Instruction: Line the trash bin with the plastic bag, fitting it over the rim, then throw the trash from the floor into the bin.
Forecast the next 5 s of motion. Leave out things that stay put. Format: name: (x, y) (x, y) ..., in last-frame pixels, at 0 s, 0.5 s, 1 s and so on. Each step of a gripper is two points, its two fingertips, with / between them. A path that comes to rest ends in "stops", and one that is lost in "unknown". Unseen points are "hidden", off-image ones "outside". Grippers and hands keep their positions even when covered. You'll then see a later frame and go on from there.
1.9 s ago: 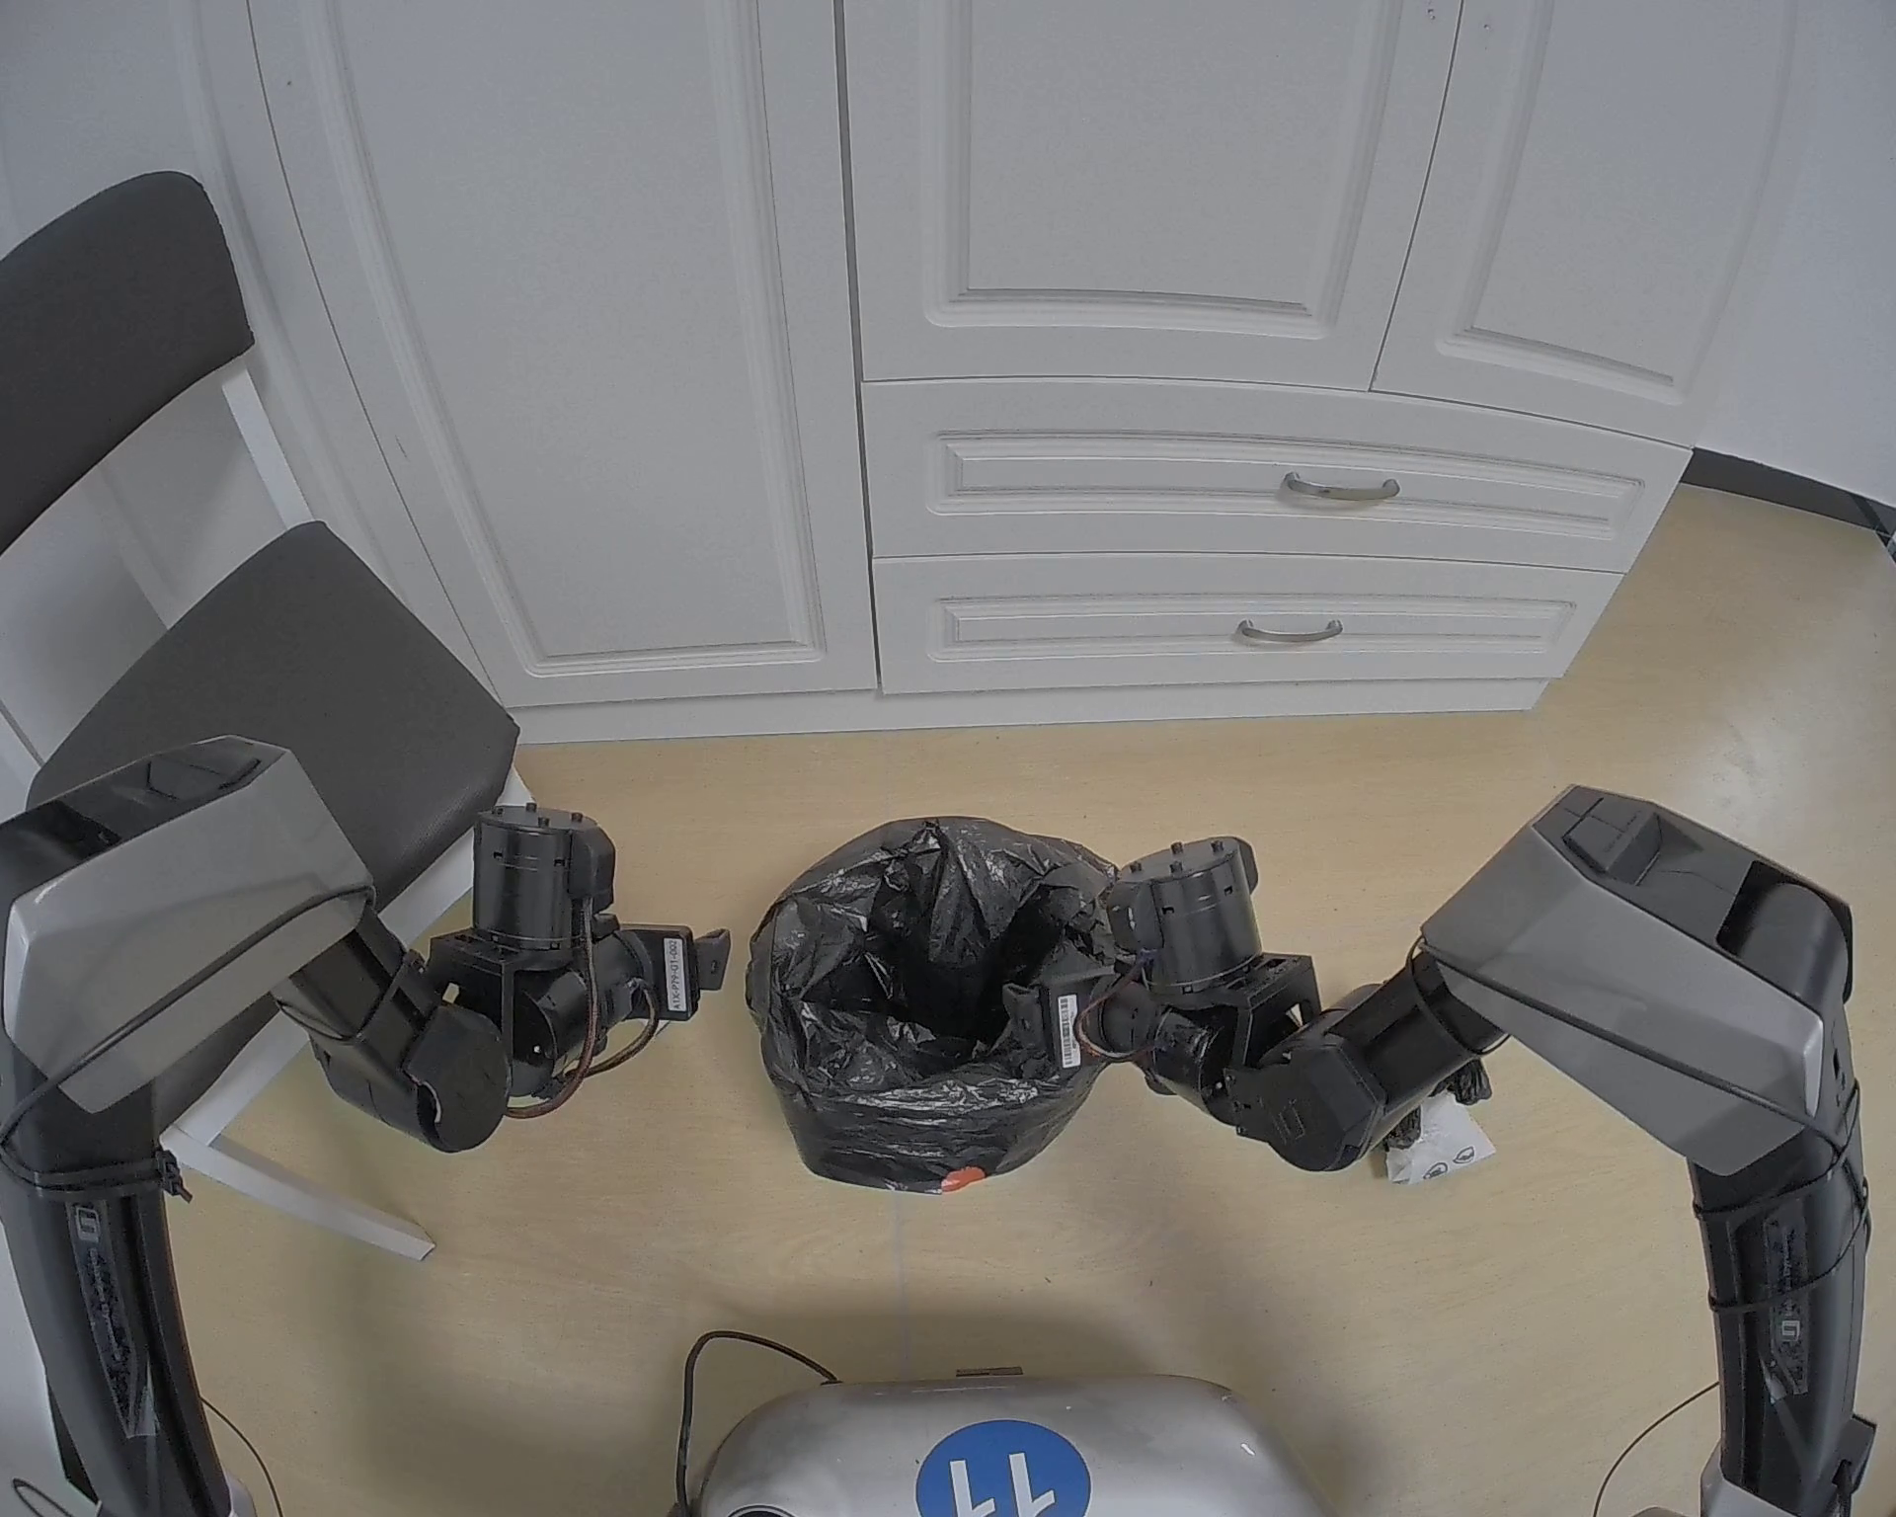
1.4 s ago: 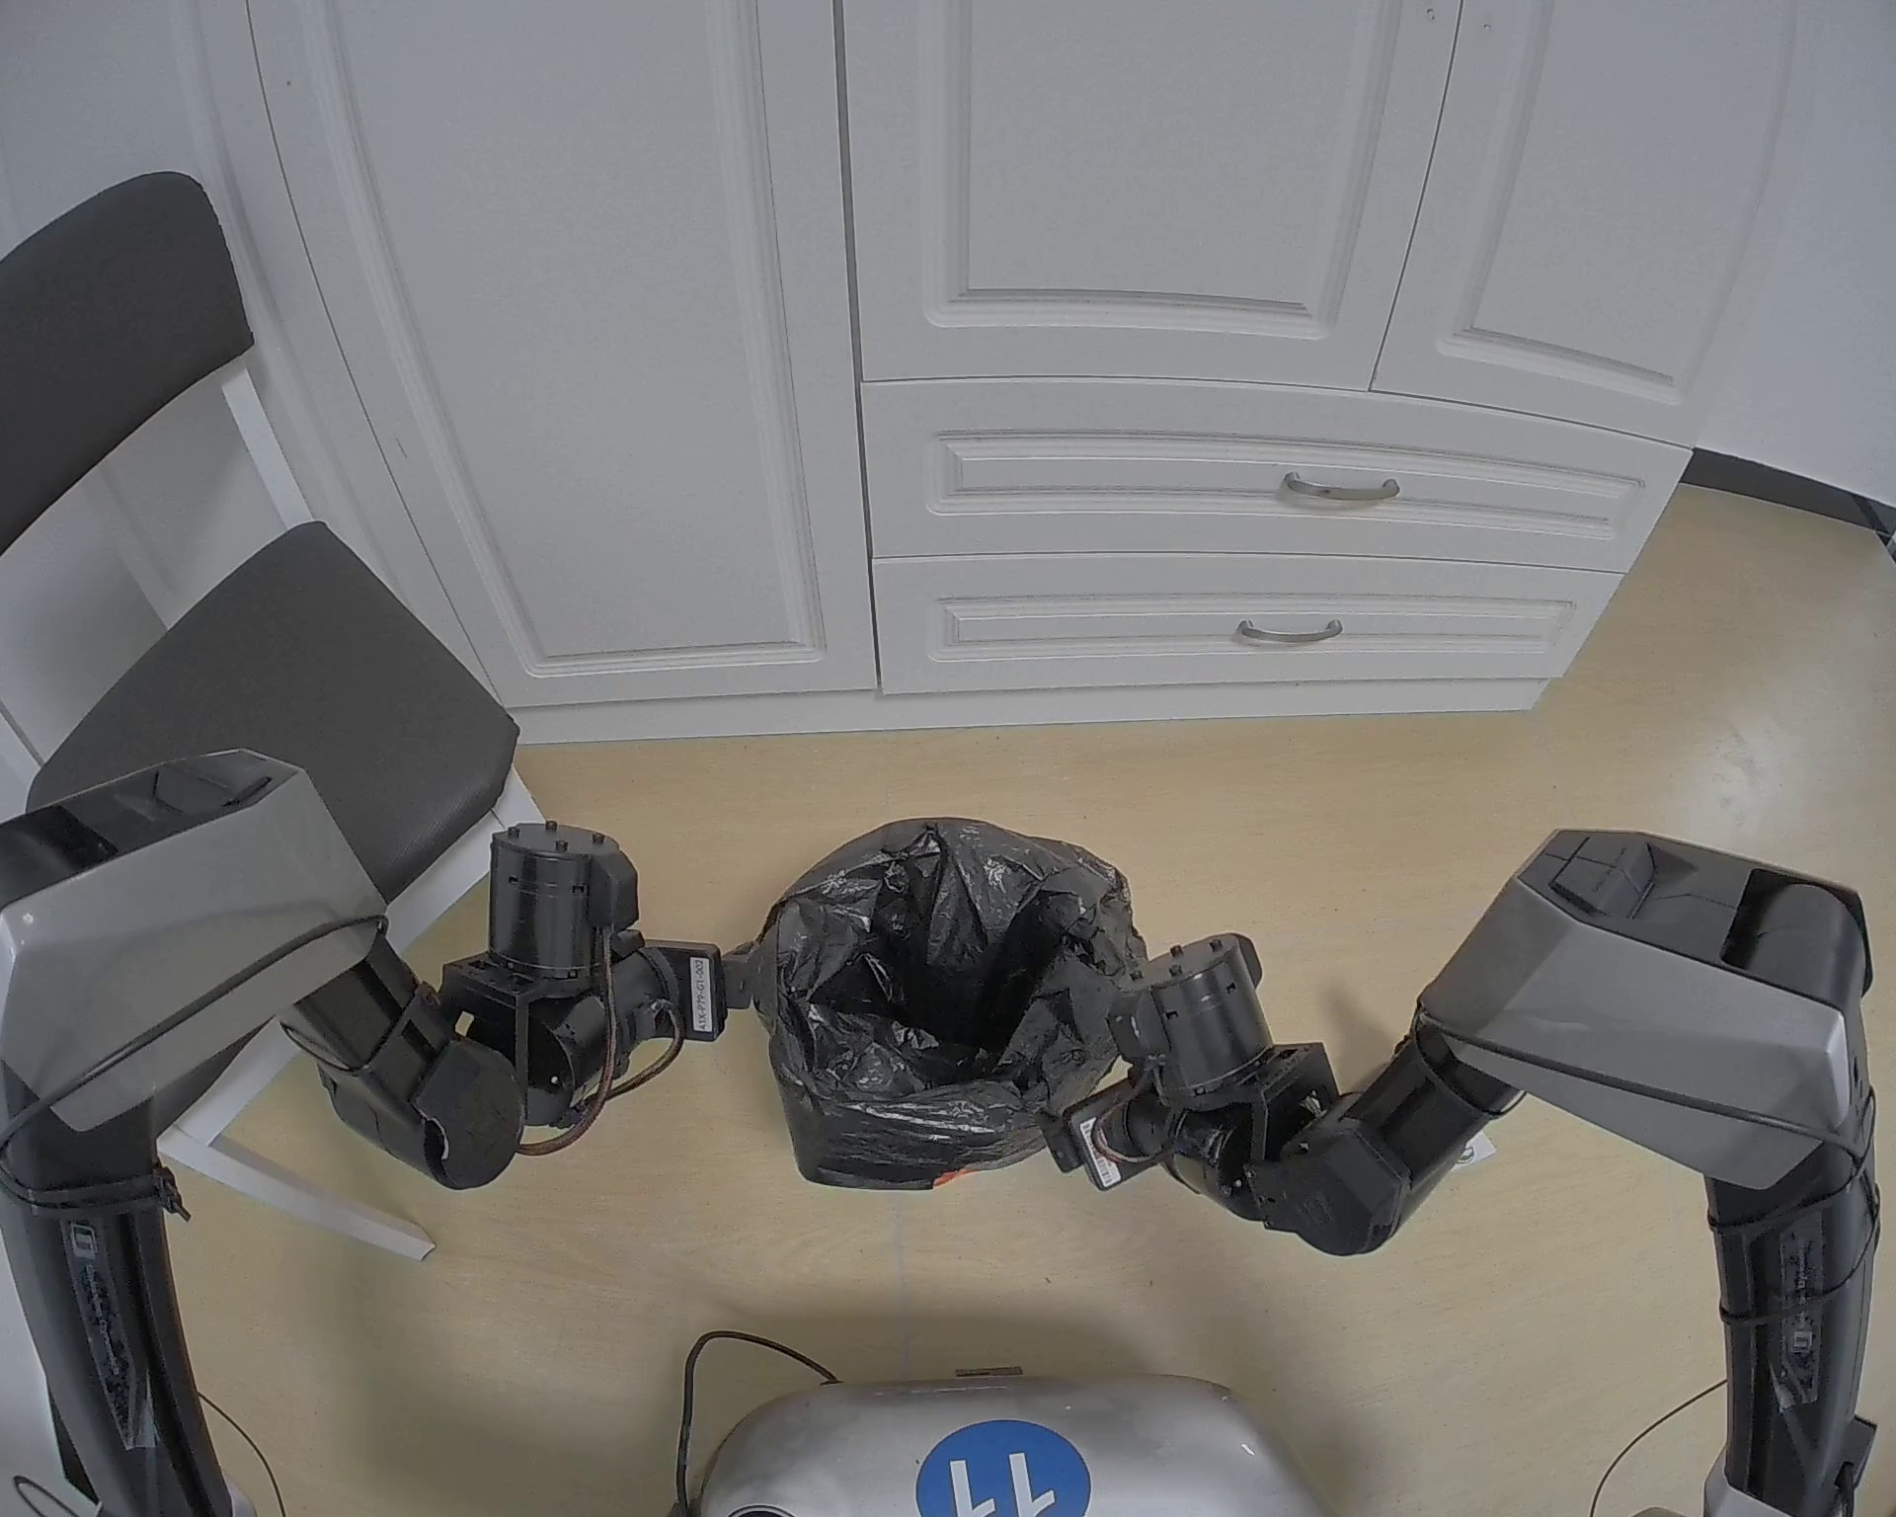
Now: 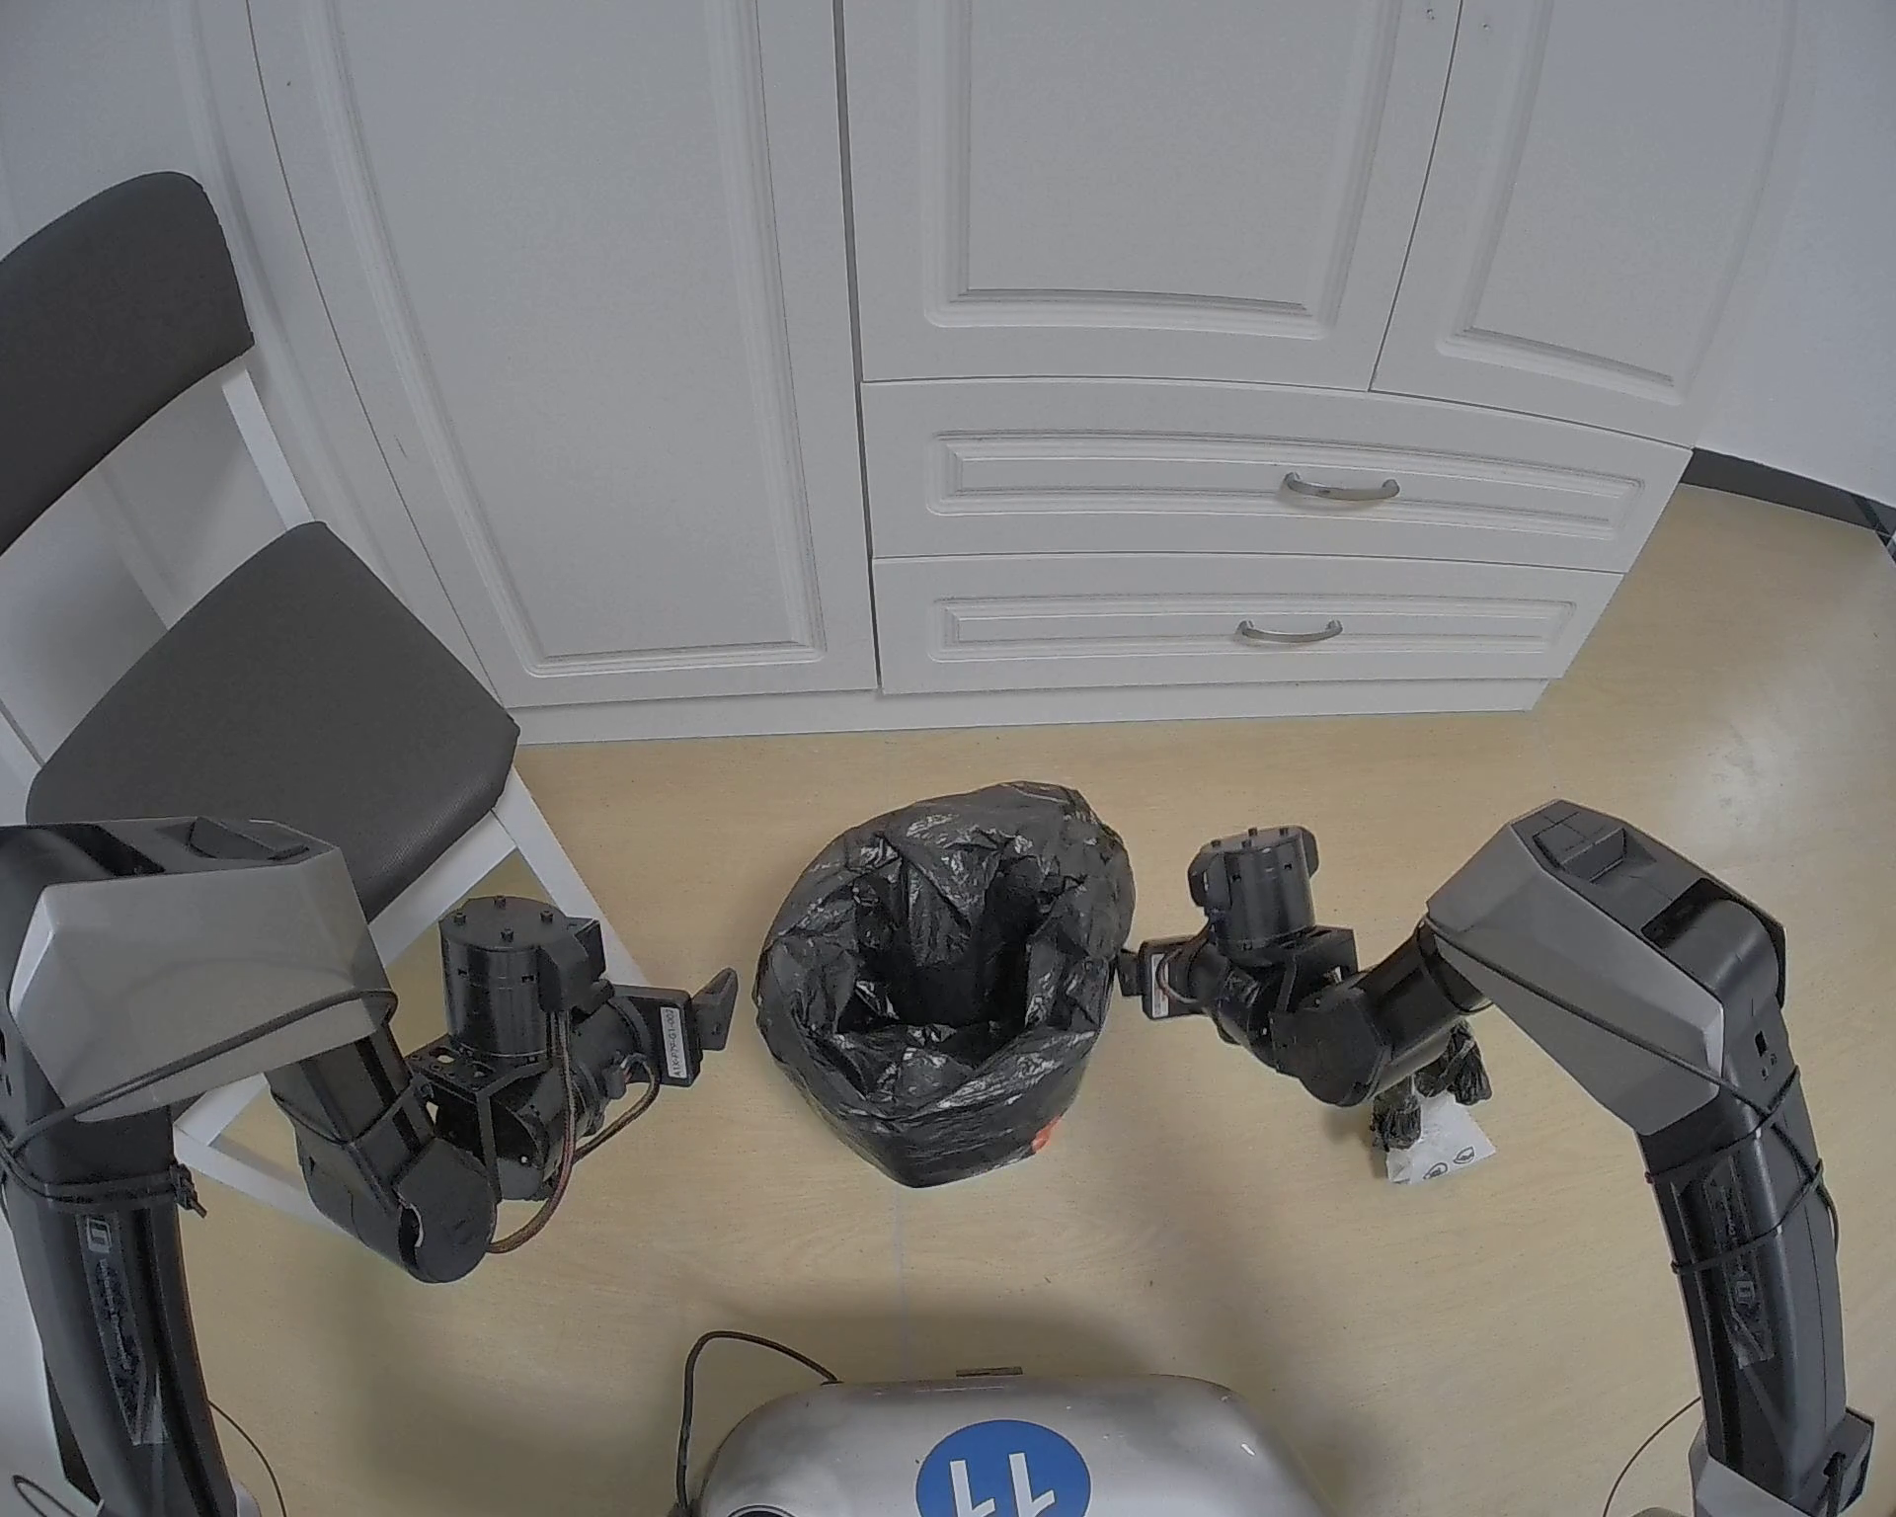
black plastic bag: (945, 981) (939, 990) (939, 990) (943, 990) (959, 988) (981, 984) (1004, 981) (999, 979) stops
robot's left gripper: (587, 966)/(726, 976) (577, 992)/(714, 1002) (545, 1018)/(680, 1027) (528, 1018)/(663, 1026) (509, 1021)/(646, 1027) (504, 1011)/(642, 1016) (504, 1005)/(642, 1010) (501, 1006)/(640, 1010) (490, 1011)/(627, 1014) (477, 1010)/(612, 1010) (475, 1009)/(612, 1011)
robot's right gripper: (1126, 952)/(1247, 937) (1139, 859)/(1252, 876) (1022, 871)/(1160, 879) (1061, 963)/(1195, 948) (1122, 981)/(1253, 954) (1157, 965)/(1288, 936) (1180, 916)/(1309, 895) (1185, 971)/(1310, 943) (1161, 883)/(1281, 893) (1140, 797)/(1259, 829) (1064, 989)/(1201, 969)

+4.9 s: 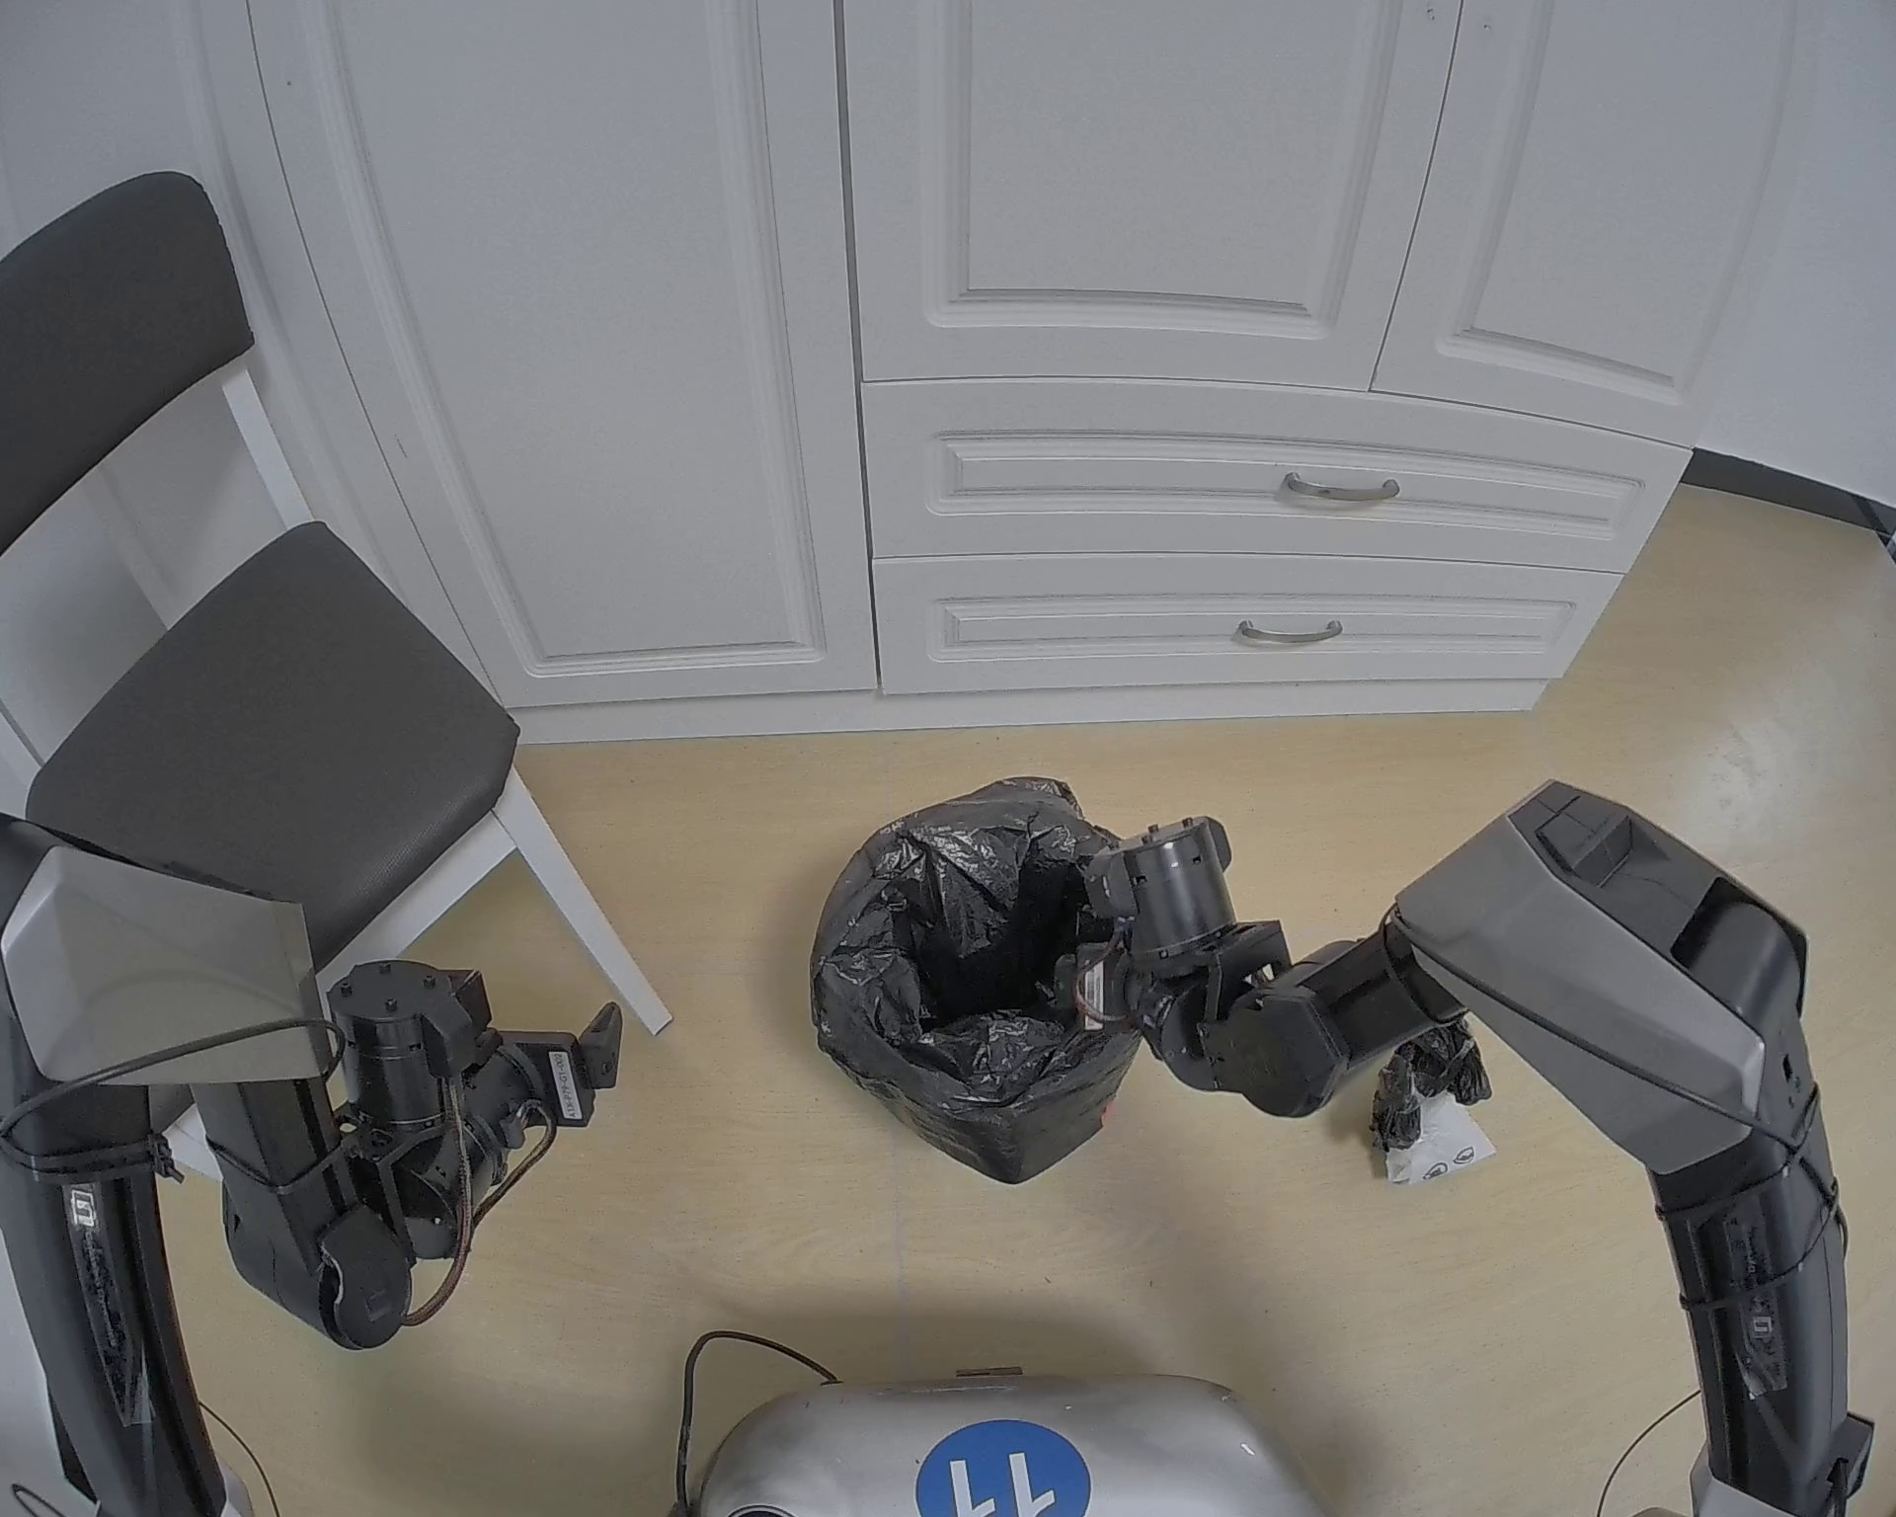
black plastic bag: (990, 975) (990, 975) (990, 975) (977, 955) (975, 927) (979, 904) (997, 906) stops
robot's right gripper: (1076, 963)/(1211, 953) (1076, 1032)/(1215, 988) (1125, 1057)/(1256, 1003) (1134, 1023)/(1262, 985) (1149, 896)/(1272, 899) (1129, 859)/(1259, 863) (1073, 869)/(1211, 866) (1103, 891)/(1231, 889) (1130, 885)/(1255, 886) (1161, 873)/(1287, 873) (1179, 880)/(1304, 877)

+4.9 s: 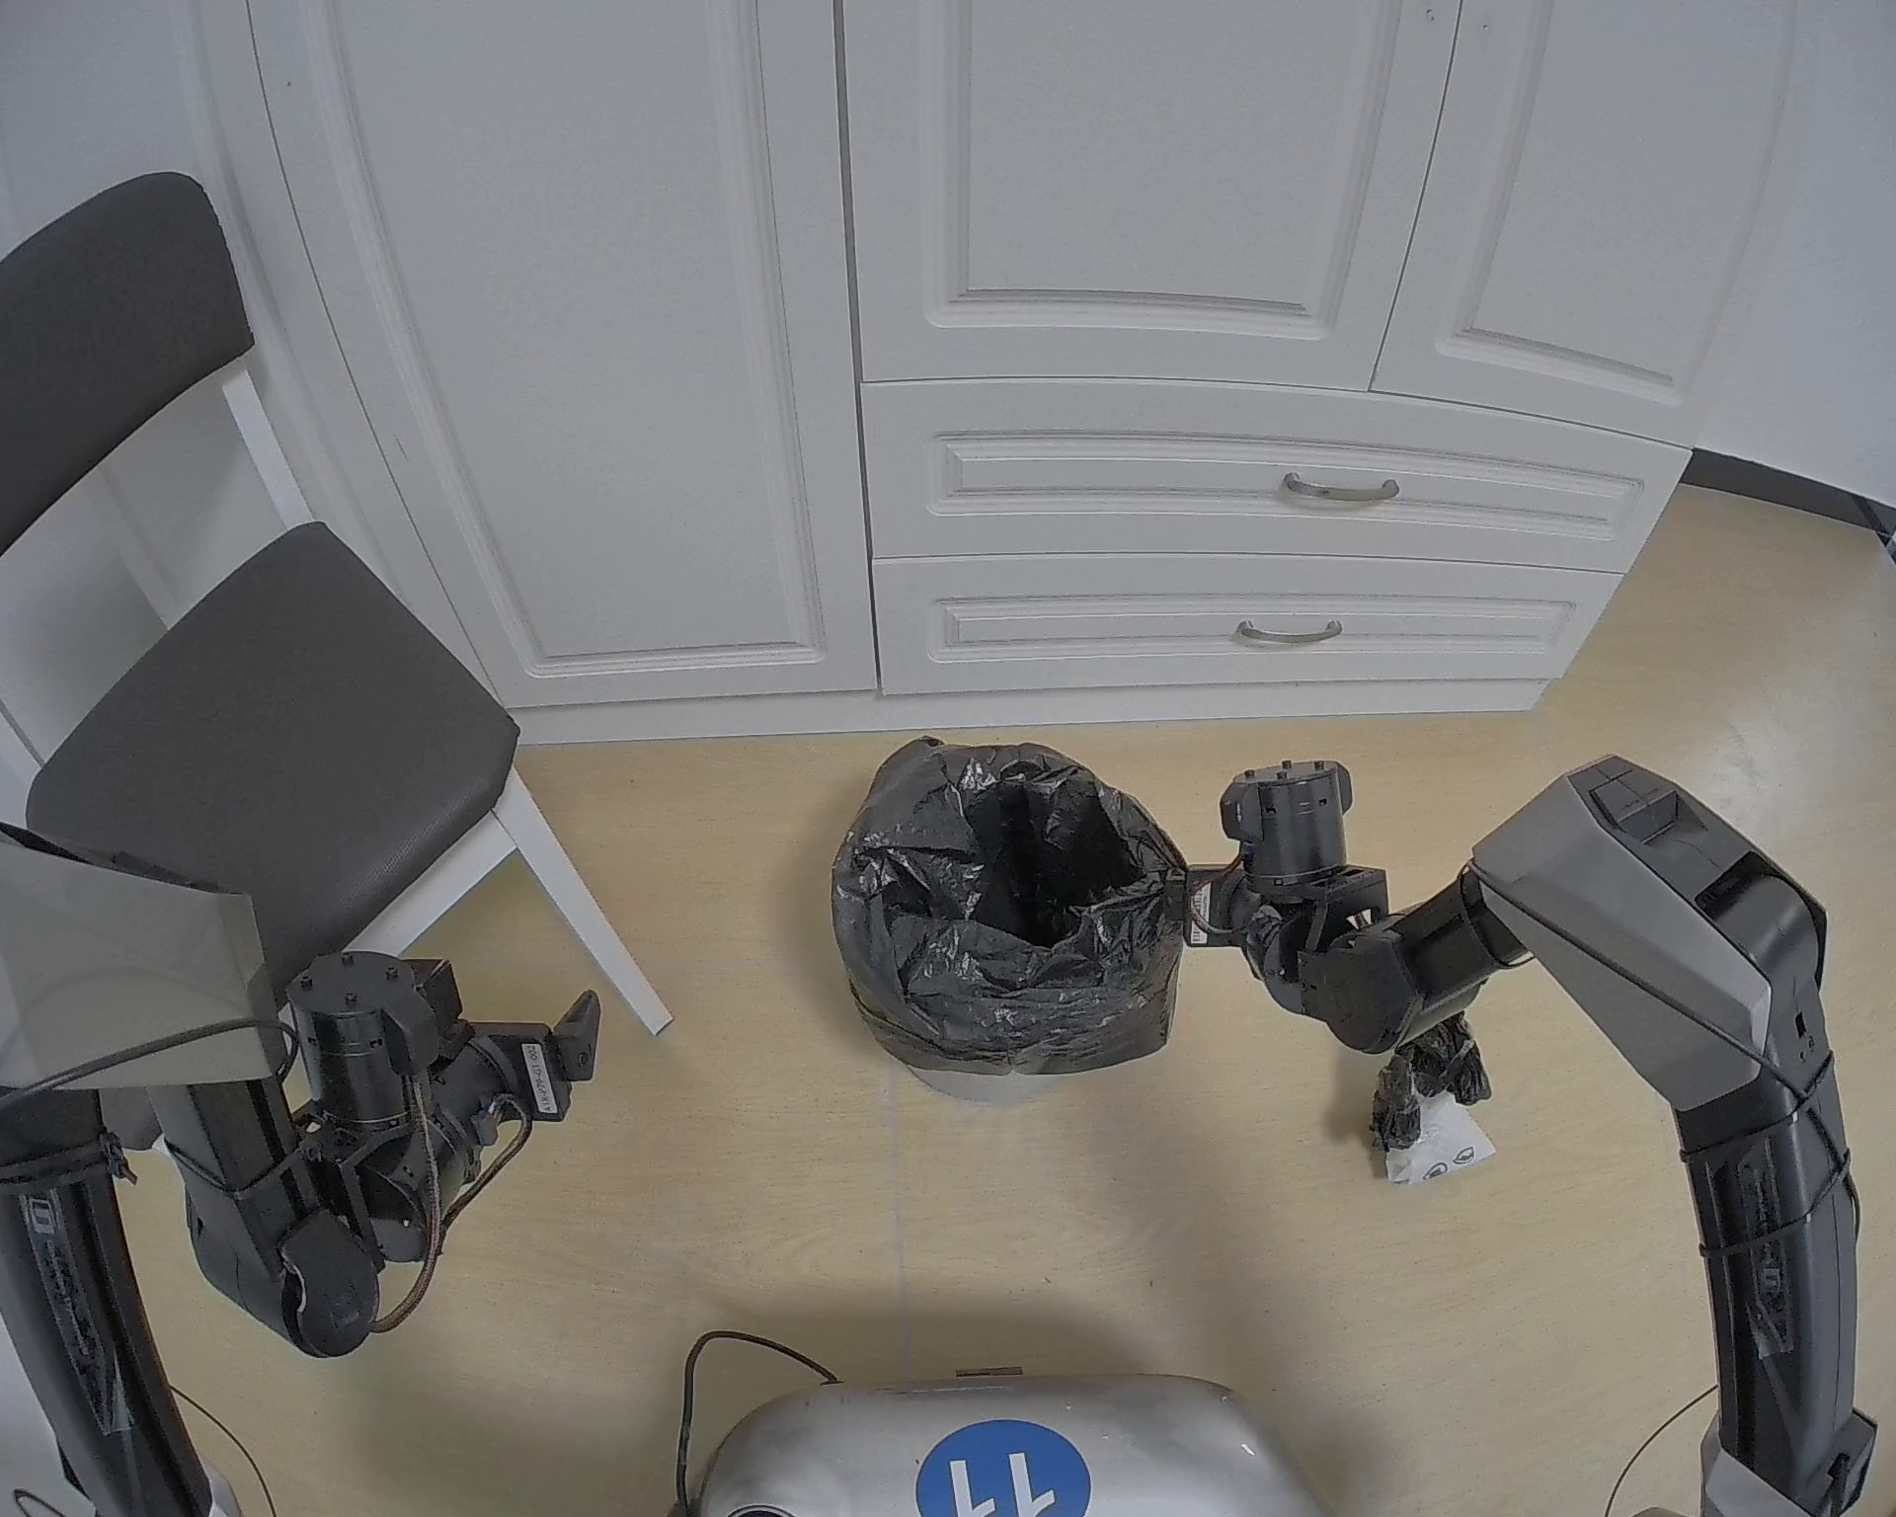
white round trash bin: (1001, 930) (1001, 930) (1001, 930) (1000, 930) (998, 930) (998, 930) (998, 930) (998, 930) (1040, 916) stops
robot's left gripper: (448, 999)/(587, 999) (453, 1002)/(593, 1003) (484, 988)/(628, 994) (493, 1020)/(637, 1023) (495, 971)/(655, 979) (476, 968)/(637, 978) (464, 957)/(626, 966) (455, 945)/(616, 950) (447, 934)/(608, 937) stops
robot's right gripper: (1179, 877)/(1304, 873) (1184, 895)/(1305, 892) (1185, 890)/(1302, 900) (1211, 883)/(1325, 899) (1158, 941)/(1265, 962) (1188, 900)/(1301, 917) (1098, 758)/(1229, 794) (1009, 895)/(1140, 913) (1011, 1019)/(1147, 997) (1006, 924)/(1144, 917) (1022, 892)/(1158, 891)

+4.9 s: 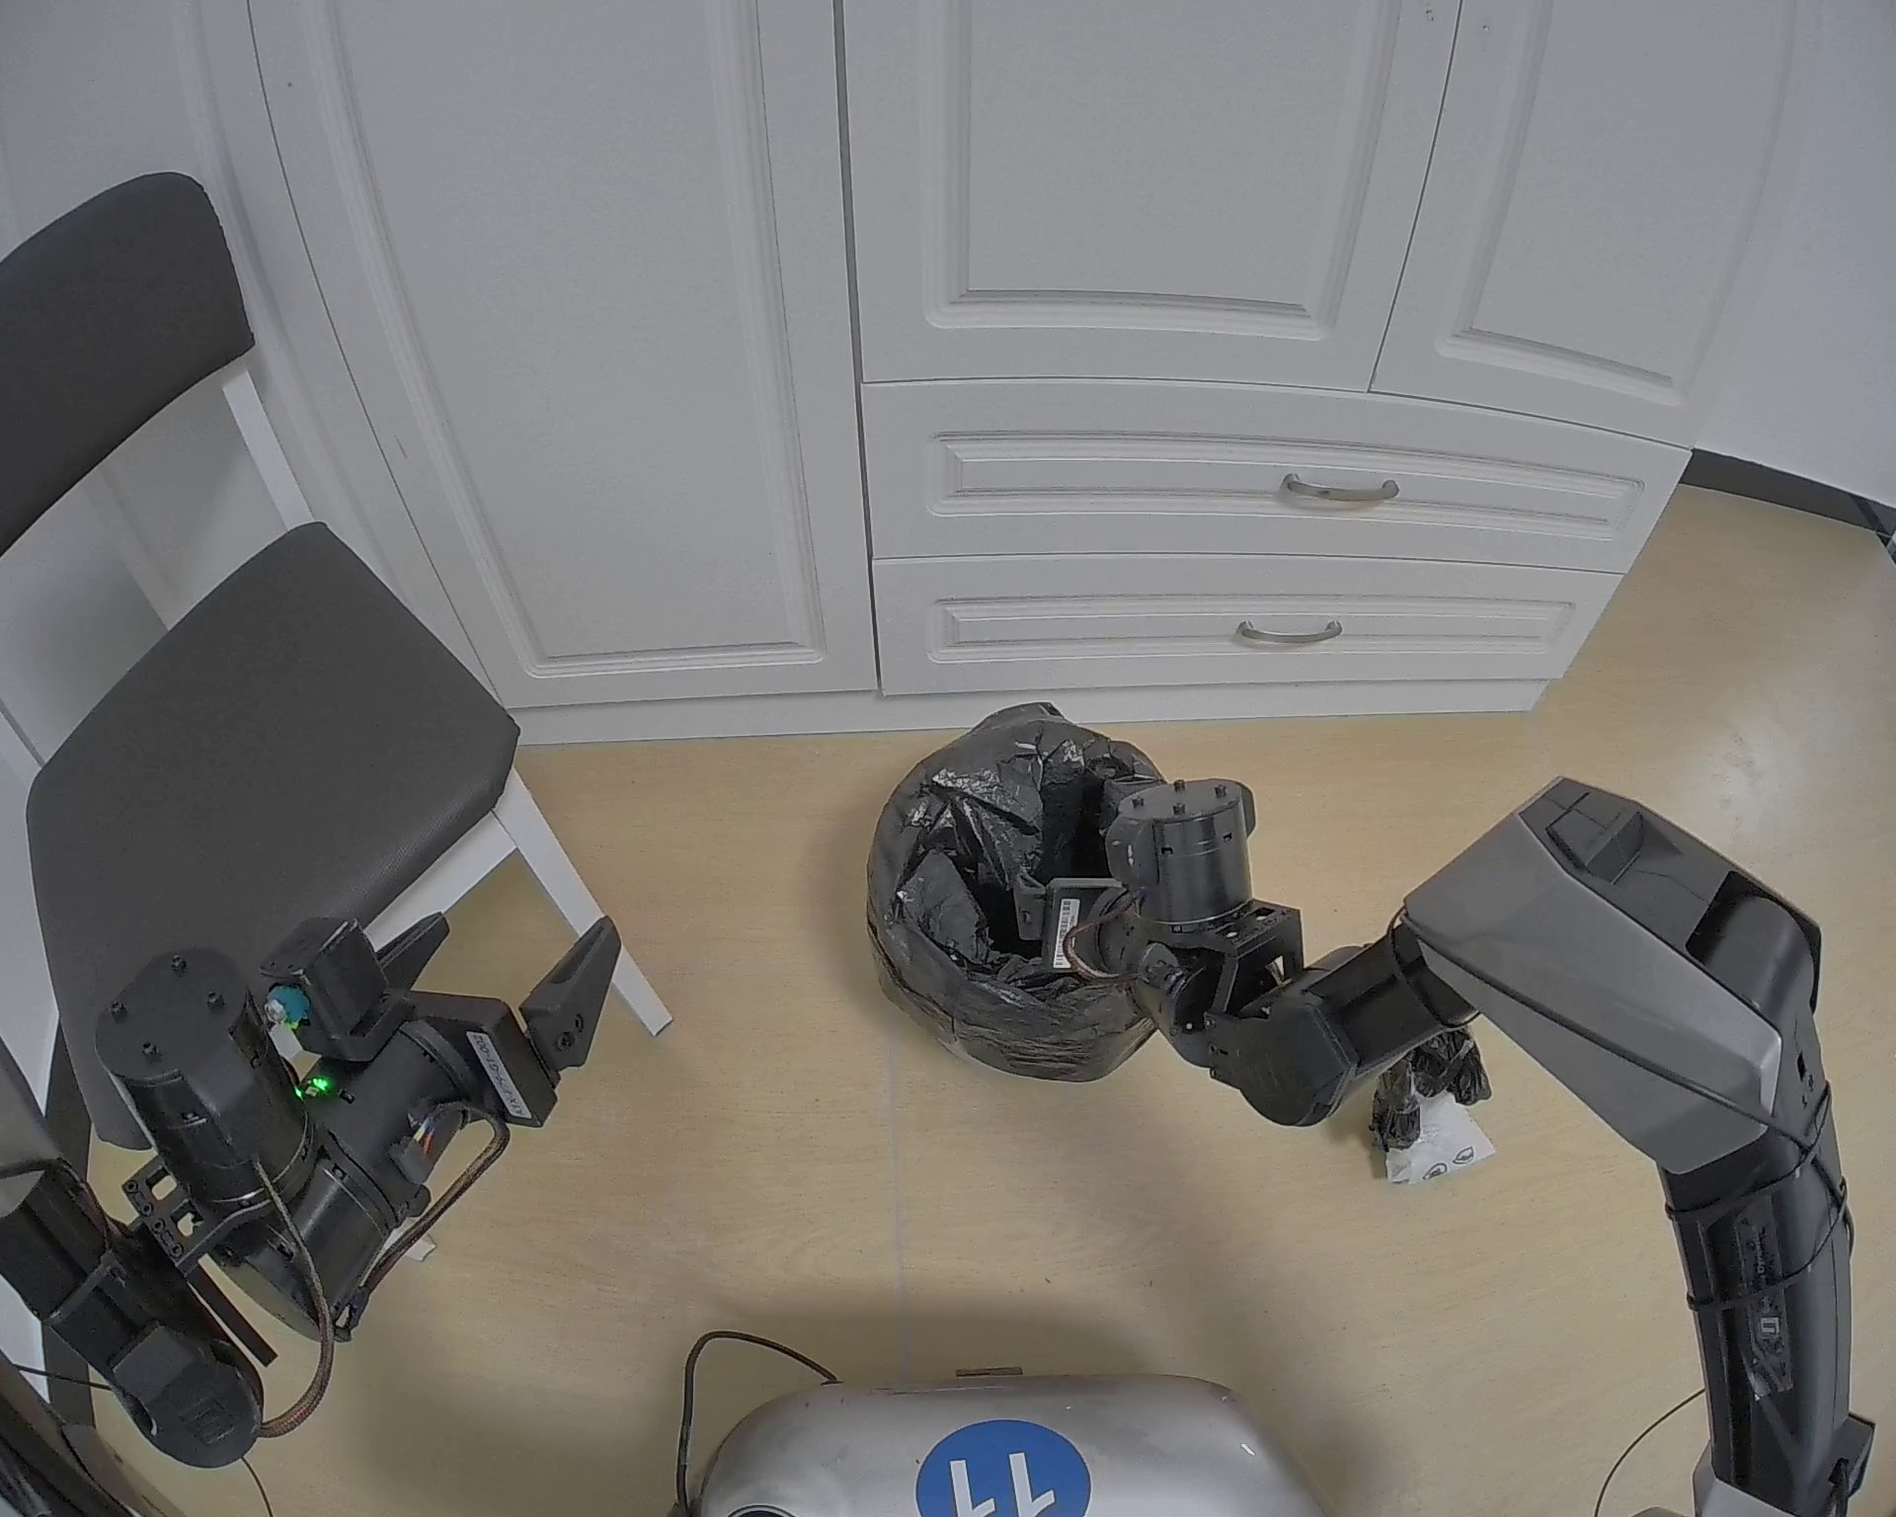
robot's left gripper: (442, 926)/(603, 929) (473, 931)/(641, 945) (508, 937)/(686, 969) (511, 929)/(690, 963) (513, 917)/(693, 949) (522, 1001)/(700, 1047) (506, 983)/(686, 1011) (508, 976)/(689, 1003) (511, 982)/(691, 1010) (516, 990)/(695, 1018) (517, 997)/(696, 1024)
robot's right gripper: (1024, 882)/(1160, 883) (1089, 859)/(1237, 841) (1215, 819)/(1374, 771) (1285, 747)/(1453, 702) (1362, 845)/(1515, 791) (1409, 983)/(1552, 938) (1494, 950)/(1614, 950) (1464, 955)/(1582, 959) (1423, 1025)/(1524, 1034) (1399, 1062)/(1494, 1069) (1398, 1060)/(1494, 1066)

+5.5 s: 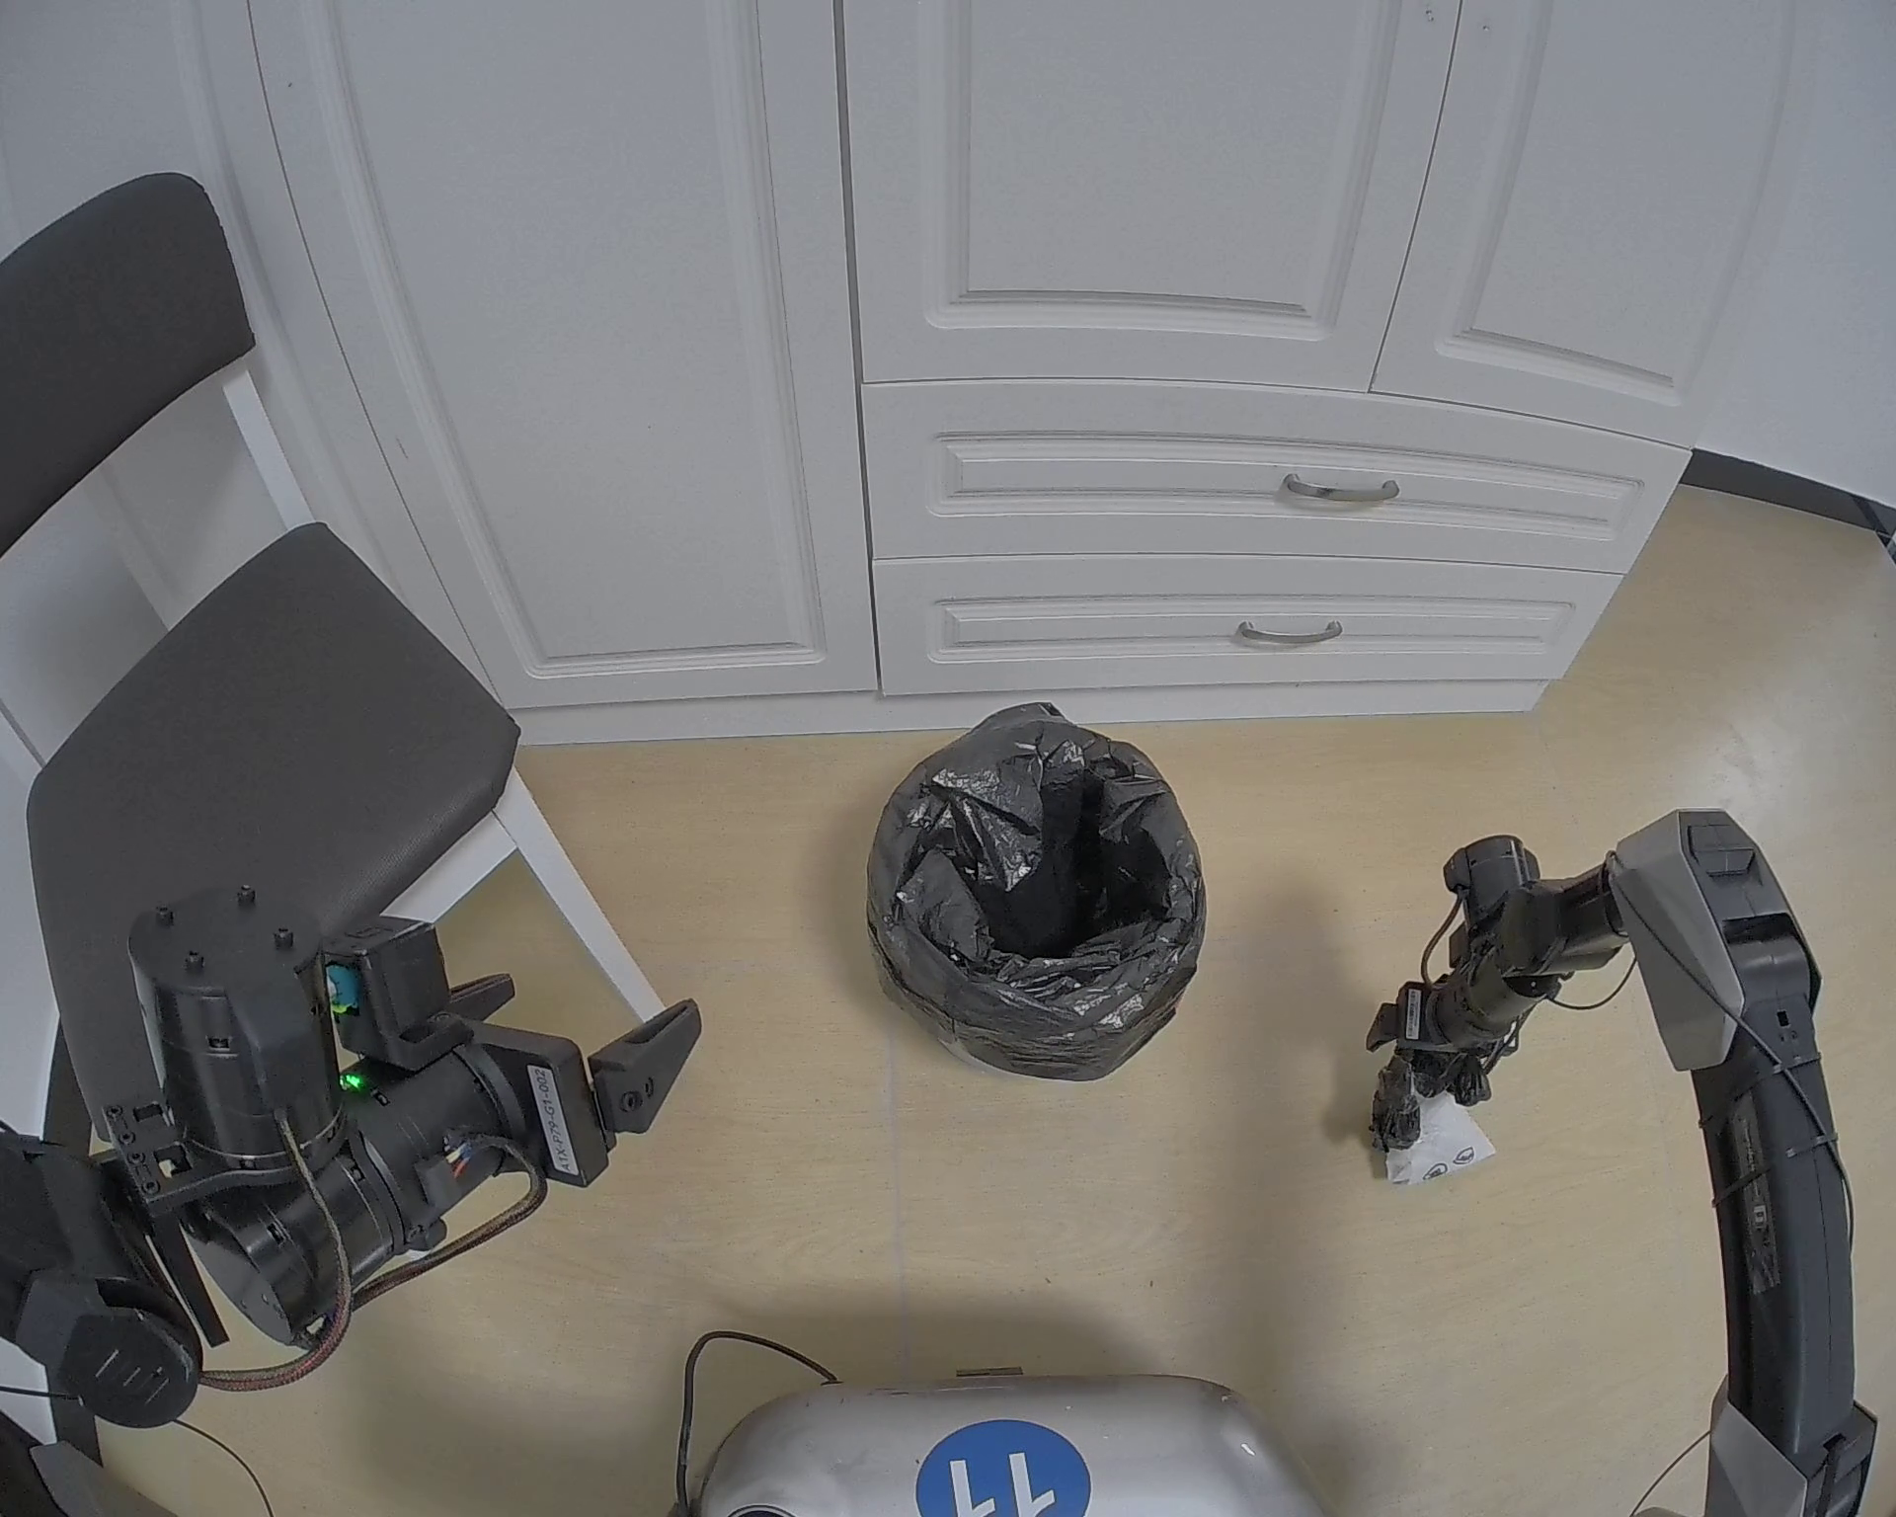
crumpled black and white wrapper: (1434, 1087) (1430, 1090) (1431, 1089) (1460, 1029) (1476, 889) (1303, 830) (1131, 770) (1097, 798) (1098, 847) (1093, 891) (1064, 908)
robot's left gripper: (509, 986)/(687, 1011) (509, 988)/(685, 1012) (508, 989)/(684, 1012) (500, 977)/(678, 998) (463, 936)/(639, 950) (440, 910)/(615, 918) (432, 896)/(605, 901) (423, 879)/(591, 880) (410, 870)/(574, 866) (413, 874)/(577, 871) (421, 880)/(585, 878)
robot's right gripper: (1376, 1045)/(1469, 1054) (1370, 1071)/(1447, 1079) (1405, 1076)/(1412, 1077) (1421, 1042)/(1428, 1042) (1507, 843)/(1516, 843) (1500, 512)/(1510, 514) (1119, 700)/(1131, 704) (1069, 757)/(1078, 765) (1103, 867)/(1110, 874) (1104, 829)/(1111, 837) (1061, 869)/(1068, 876)

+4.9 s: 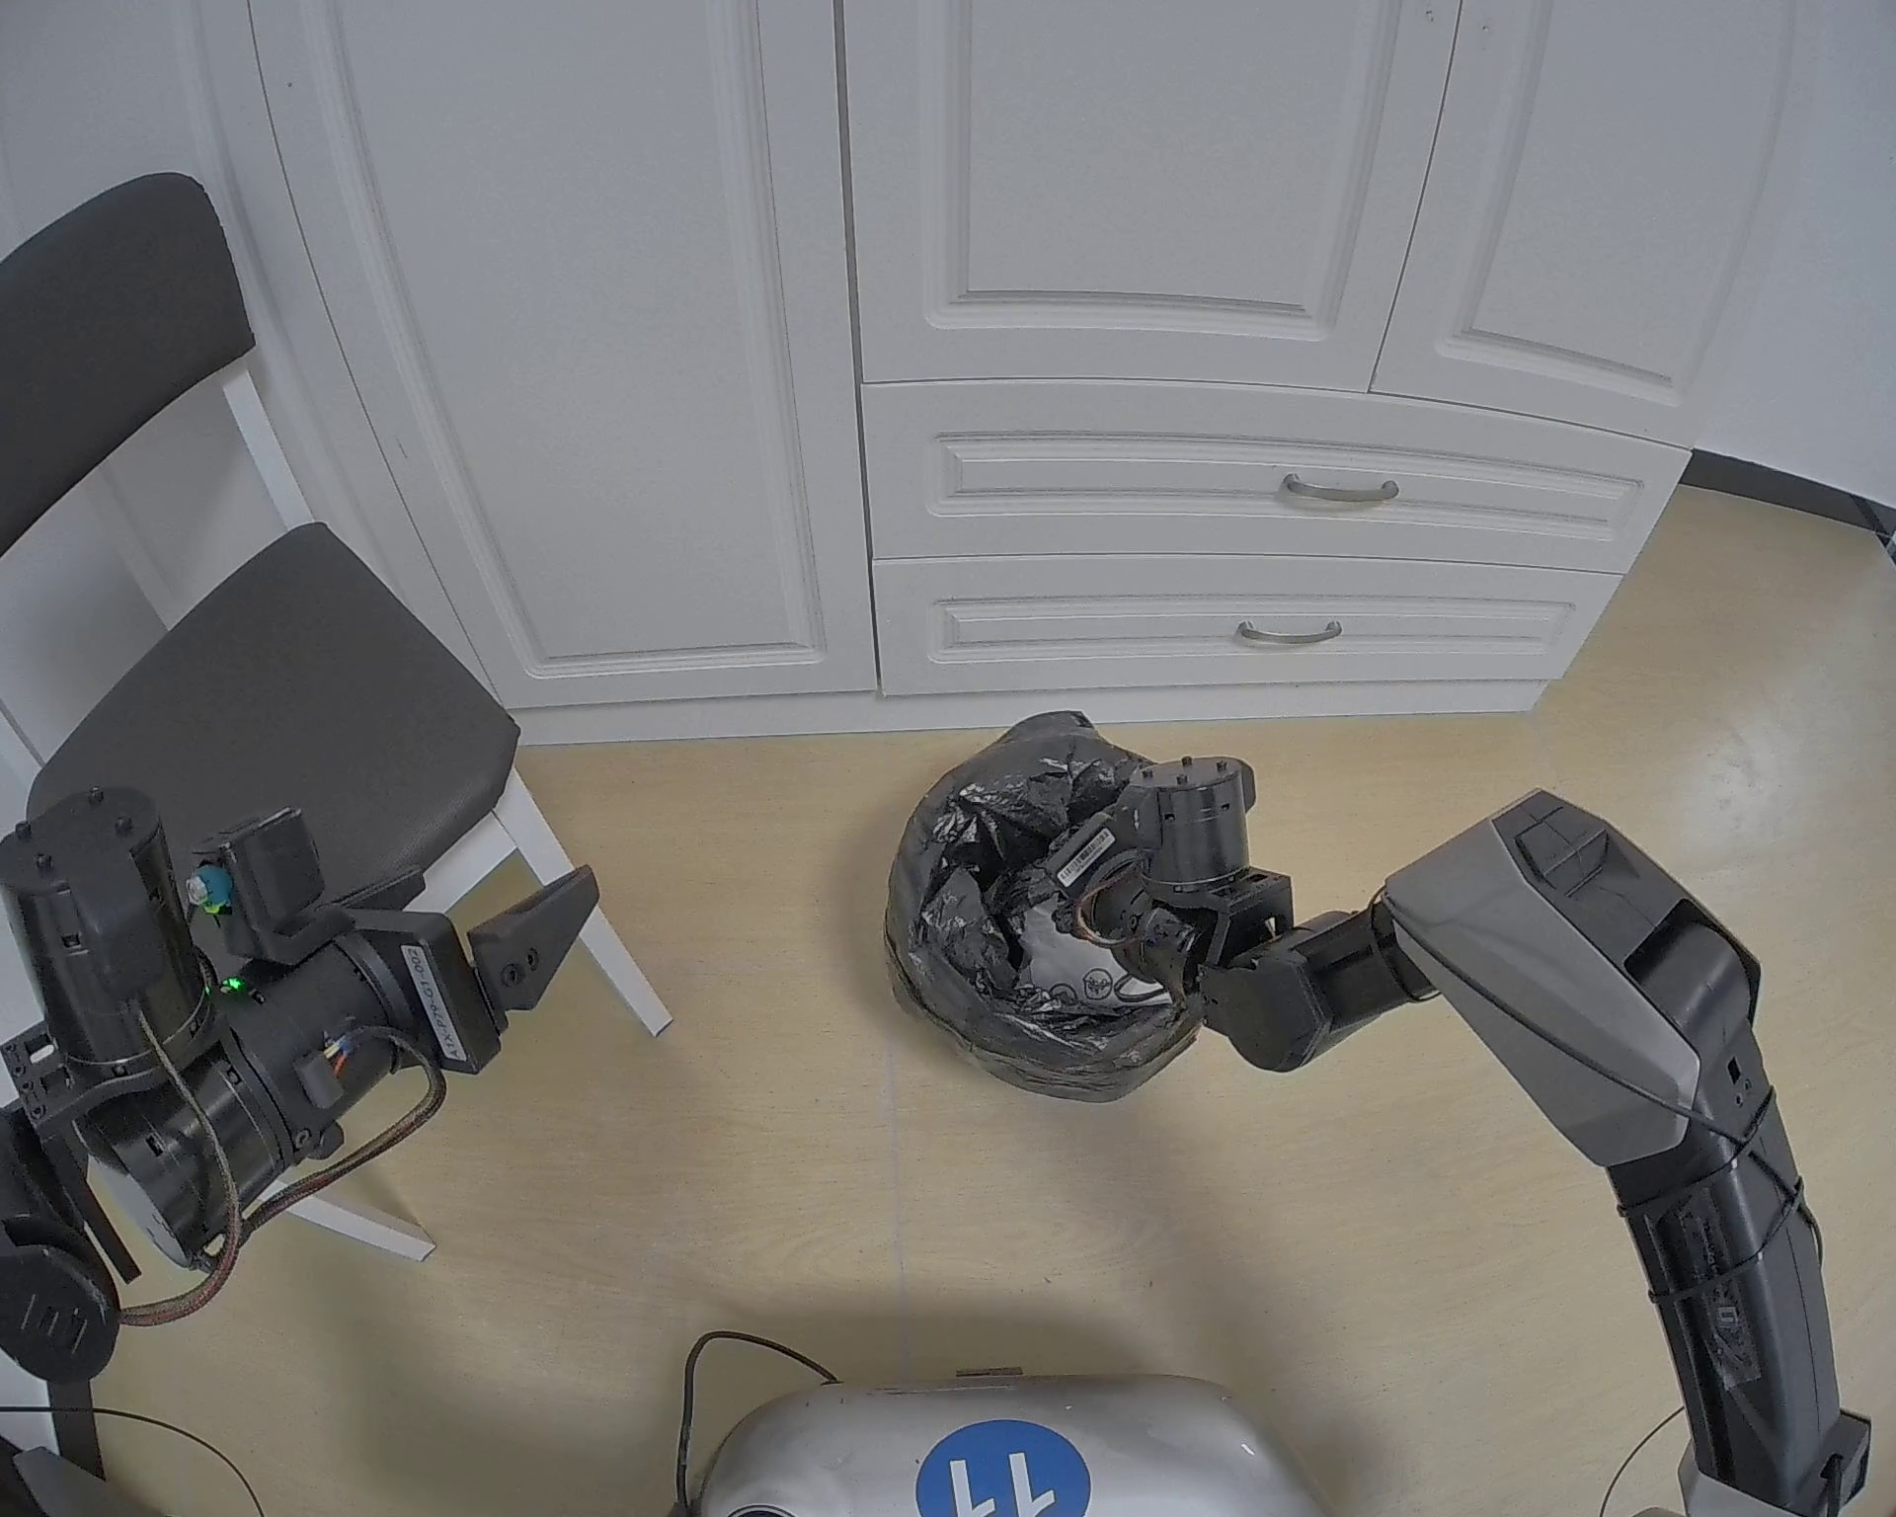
crumpled black and white wrapper: (1066, 910) (1052, 904) (1039, 891) (1027, 883) stops
robot's left gripper: (419, 879)/(584, 877) (427, 883)/(592, 883) (429, 887)/(595, 888) (422, 880)/(587, 879) (400, 862)/(565, 858) (251, 728)/(411, 731) (56, 609)/(182, 564) outside outside outside outside
robot's right gripper: (1072, 864)/(1078, 871) (1057, 865)/(1063, 871) (1016, 824)/(1104, 906) (1071, 786)/(1175, 861) (1196, 760)/(1329, 787) (1444, 672)/(1585, 703) (1833, 513)/outside outside outside stops

